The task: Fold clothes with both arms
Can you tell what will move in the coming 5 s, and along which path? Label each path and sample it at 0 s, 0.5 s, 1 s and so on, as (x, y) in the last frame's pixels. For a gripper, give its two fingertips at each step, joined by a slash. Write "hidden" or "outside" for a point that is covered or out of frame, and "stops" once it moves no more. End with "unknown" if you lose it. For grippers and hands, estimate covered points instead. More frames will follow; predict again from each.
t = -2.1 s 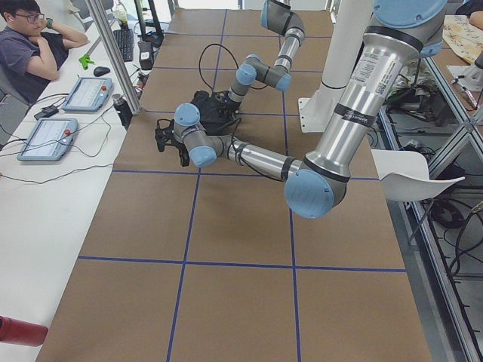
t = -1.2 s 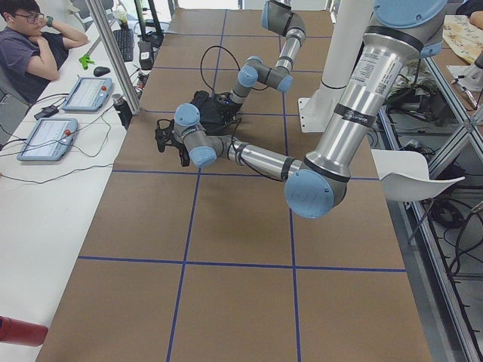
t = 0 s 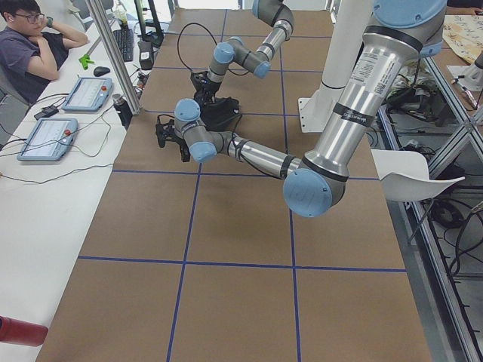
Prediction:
robot's left gripper: (184, 159)/(181, 140) (187, 150)/(184, 132) (188, 148)/(184, 130) (188, 148)/(184, 129) (187, 146)/(184, 127) (184, 153)/(185, 133) (177, 179)/(183, 159) (169, 209)/(180, 188) (164, 228)/(176, 205) (165, 235)/(177, 211) (175, 248)/(188, 225)
robot's right gripper: (205, 106)/(205, 105) (197, 93)/(196, 93) (194, 88)/(194, 88) (194, 88)/(192, 85) (192, 82)/(187, 71) (195, 53)/(191, 44) (207, 30)/(204, 23) (214, 20)/(213, 15) (217, 16)/(217, 10) (226, 14)/(226, 8) (231, 14)/(233, 8)

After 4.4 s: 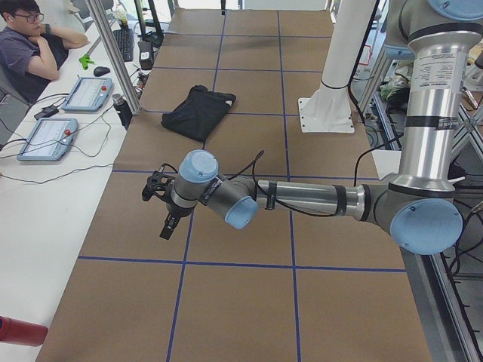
robot's left gripper: (165, 234)/(177, 210) (173, 247)/(186, 224) (188, 250)/(201, 227) (196, 260)/(208, 236) (200, 266)/(212, 241) (203, 272)/(216, 247) (203, 273)/(216, 249) (202, 273)/(215, 248) (202, 273)/(215, 248) (202, 271)/(211, 245) (202, 269)/(210, 243)
robot's right gripper: (225, 14)/(225, 8) (231, 14)/(232, 8) (235, 10)/(237, 3) (238, 9)/(240, 3) (244, 10)/(244, 4) (246, 9)/(246, 4) (246, 7)/(246, 2) stops

